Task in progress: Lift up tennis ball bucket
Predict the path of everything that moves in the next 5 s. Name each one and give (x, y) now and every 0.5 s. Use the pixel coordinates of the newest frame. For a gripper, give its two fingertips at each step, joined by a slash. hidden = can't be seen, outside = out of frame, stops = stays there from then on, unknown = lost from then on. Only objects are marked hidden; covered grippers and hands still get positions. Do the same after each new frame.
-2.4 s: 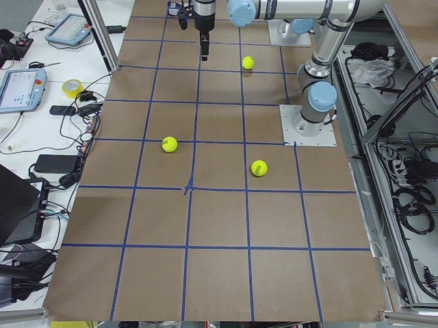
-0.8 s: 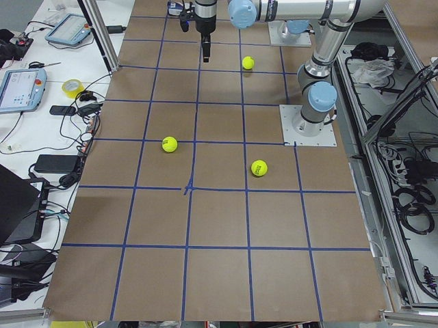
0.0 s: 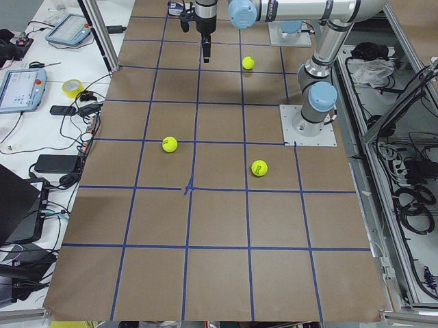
white and navy tennis ball can: (185, 9) (185, 9) (185, 9) (185, 9) (185, 9) (185, 8) (184, 7) (182, 8) (175, 14) (175, 26) (178, 44)
robot's left gripper: (206, 63)/(205, 49) (206, 63)/(205, 49) (206, 63)/(205, 49) (206, 63)/(205, 49) (205, 65)/(203, 51) (204, 68)/(202, 54) (202, 76)/(200, 62) (201, 78)/(200, 64) (201, 78)/(200, 63) (201, 81)/(200, 66) (202, 82)/(200, 67)
robot's right gripper: outside (178, 4)/outside (178, 11)/(180, 2) (180, 16)/(182, 7) (181, 18)/(183, 10) (182, 19)/(184, 11) (182, 18)/(183, 11) (181, 15)/(182, 10) (176, 18)/(174, 12) (174, 36)/(169, 31) (178, 56)/(169, 50)

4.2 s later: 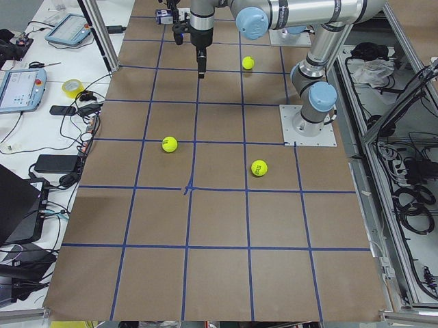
white and navy tennis ball can: (173, 16) (176, 33) (179, 50) (183, 63) (189, 70) (194, 78) (195, 80) (196, 83) stops
robot's right gripper: (174, 24)/(172, 18) (175, 45)/(167, 39) (182, 62)/(172, 57) (193, 76)/(182, 72) (201, 84)/(189, 82) (201, 86)/(188, 84) (202, 87)/(188, 85) (204, 86)/(188, 84) (203, 84)/(187, 81) (201, 63)/(185, 59) (203, 26)/(188, 21)

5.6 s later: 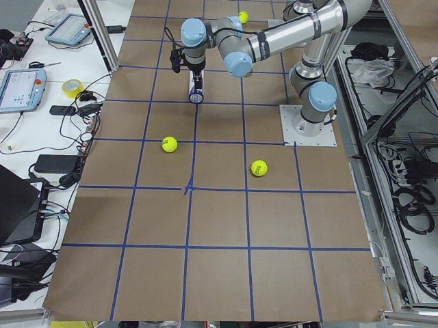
white and navy tennis ball can: (196, 84) (196, 84) (196, 84) (196, 84) (196, 84) (196, 84) (191, 80) (185, 77) (178, 75) (172, 77) (172, 79)
robot's left gripper: (199, 87)/(197, 69) (195, 92)/(193, 74) (195, 99)/(194, 81) (195, 99)/(194, 81) (199, 98)/(198, 82) (196, 92)/(196, 87) (188, 85)/(188, 81) (181, 68)/(181, 68) (177, 61)/(177, 61) (173, 63)/(173, 63) (175, 66)/(177, 59)

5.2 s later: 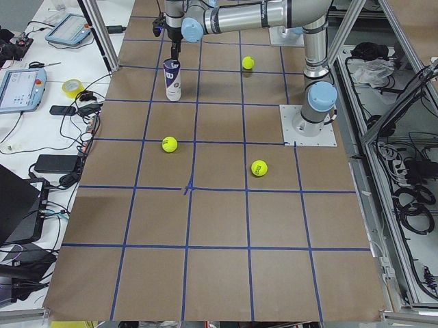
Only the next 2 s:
robot's left gripper: (176, 65)/(178, 55) (181, 55)/(183, 43) (183, 52)/(184, 39) (188, 56)/(189, 42) (198, 57)/(199, 43)

